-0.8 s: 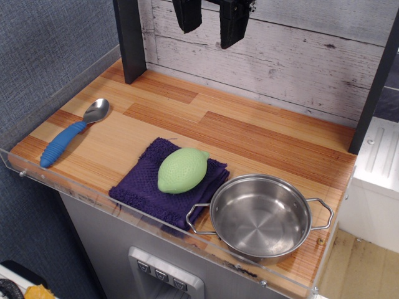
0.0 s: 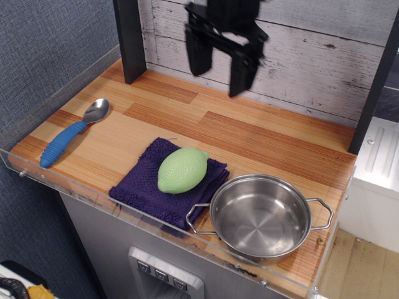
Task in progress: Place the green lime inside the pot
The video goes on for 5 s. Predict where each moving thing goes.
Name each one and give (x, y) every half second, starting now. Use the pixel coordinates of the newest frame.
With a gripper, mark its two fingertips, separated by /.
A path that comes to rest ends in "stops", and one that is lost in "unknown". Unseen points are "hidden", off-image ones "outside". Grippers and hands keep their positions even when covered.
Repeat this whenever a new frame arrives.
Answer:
green lime: (183, 170) (183, 170) (183, 170) (183, 170) (181, 171) (183, 178) (181, 170) (206, 159) (246, 169) (264, 202) (271, 230)
black robot gripper: (199, 74)/(236, 95) (203, 113)/(237, 141) (189, 128)/(223, 157) (173, 139)/(208, 168) (168, 153)/(201, 182) (169, 171)/(199, 199) (167, 165)/(197, 193) (191, 154)/(223, 183) (230, 165)/(263, 195) (242, 178)/(276, 211) (241, 173)/(275, 209)

